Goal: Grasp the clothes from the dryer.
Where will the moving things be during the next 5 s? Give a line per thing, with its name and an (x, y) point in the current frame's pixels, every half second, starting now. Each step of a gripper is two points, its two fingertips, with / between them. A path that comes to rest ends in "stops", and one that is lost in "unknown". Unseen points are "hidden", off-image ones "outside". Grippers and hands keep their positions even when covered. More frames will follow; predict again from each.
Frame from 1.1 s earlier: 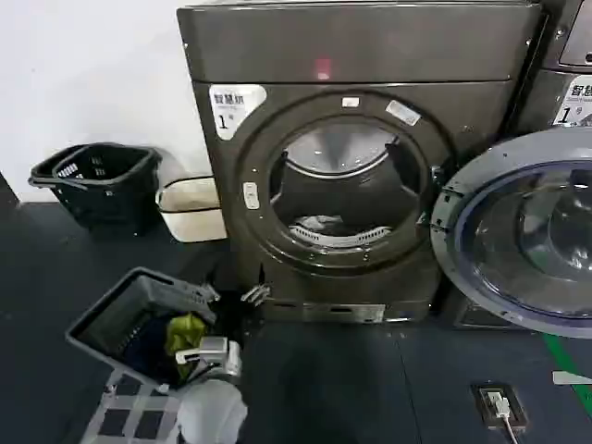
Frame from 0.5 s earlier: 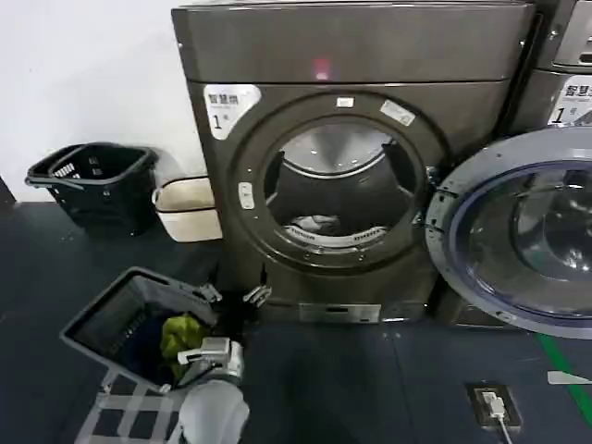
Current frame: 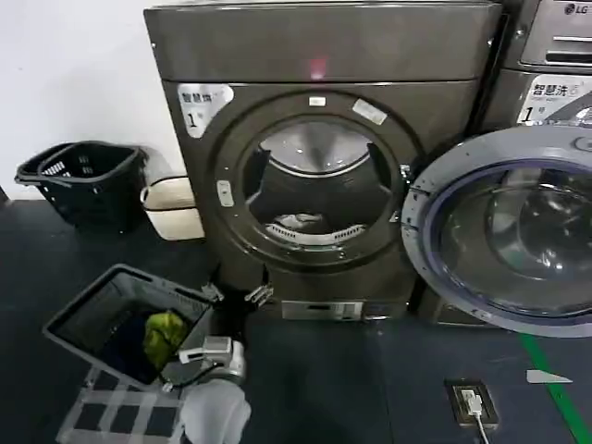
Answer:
light gray cloth: (299, 222) (282, 221) (265, 220) (249, 220) (249, 226) (249, 233) (246, 245) (243, 260) (242, 267) stops
black two-finger gripper: (219, 262)/(265, 264) (221, 264)/(268, 266) (223, 263)/(270, 268) (222, 263)/(270, 268) (220, 259)/(267, 263) (218, 256)/(265, 259) (218, 255)/(265, 257) (217, 253)/(266, 255) (218, 252)/(267, 253) (225, 236)/(270, 237) (241, 222)/(275, 228)

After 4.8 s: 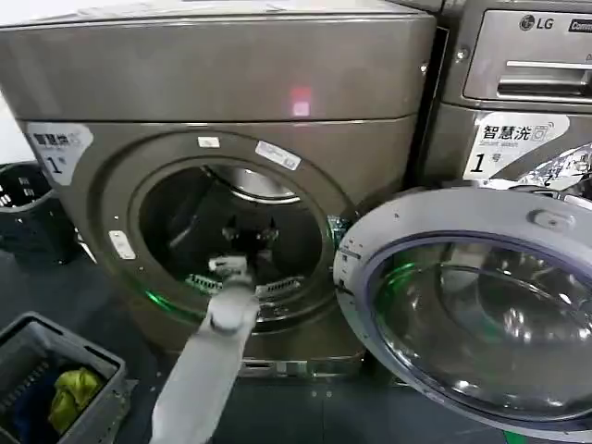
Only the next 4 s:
light gray cloth: (244, 265) (244, 265) (244, 265) (245, 266) (247, 267) (256, 266) (286, 248) (277, 217) (254, 208)
black two-finger gripper: (233, 216)/(273, 218) (254, 230)/(277, 241) (254, 250)/(272, 262) (233, 270)/(257, 274) (237, 274)/(250, 276) (248, 271)/(256, 274) (277, 238)/(282, 244) (266, 191)/(272, 194) (237, 191)/(243, 191)

